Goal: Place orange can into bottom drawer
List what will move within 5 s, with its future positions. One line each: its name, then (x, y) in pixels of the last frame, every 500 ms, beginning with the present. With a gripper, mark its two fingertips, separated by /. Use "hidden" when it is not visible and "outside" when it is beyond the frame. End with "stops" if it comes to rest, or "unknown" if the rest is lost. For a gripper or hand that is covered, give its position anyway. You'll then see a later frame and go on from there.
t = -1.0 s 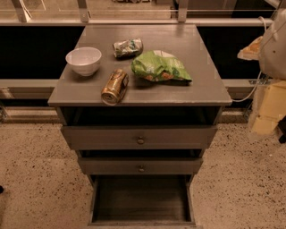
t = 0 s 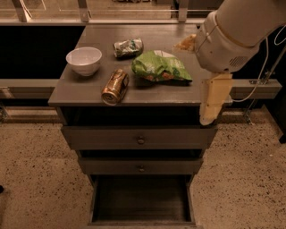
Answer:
orange can: (115, 87) (115, 87) (115, 87) (115, 87) (115, 87) (115, 87) (114, 86) (116, 102) (118, 118) (133, 150) (153, 156)
robot gripper: (174, 47)/(205, 124) (164, 46)/(199, 118) (137, 46)/(181, 103) (109, 58)/(161, 96) (87, 71)/(143, 93) (91, 83)/(132, 93) (102, 88)/(125, 93) (107, 102)/(125, 112) (112, 115)/(126, 132) (130, 143)/(136, 164) (153, 148)/(152, 170)

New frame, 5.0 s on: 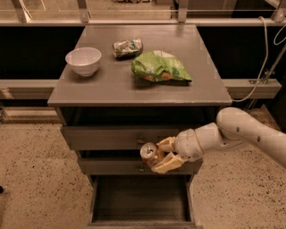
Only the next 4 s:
orange can: (153, 156) (153, 156) (154, 155) (158, 169) (164, 192) (163, 201) stops
robot gripper: (153, 148)/(152, 170) (153, 147)/(151, 169) (153, 145)/(149, 166) (158, 161)/(153, 179) (164, 186)/(159, 203) (164, 195)/(159, 211) (163, 194)/(158, 209) (164, 194)/(159, 208) (164, 194)/(160, 208)

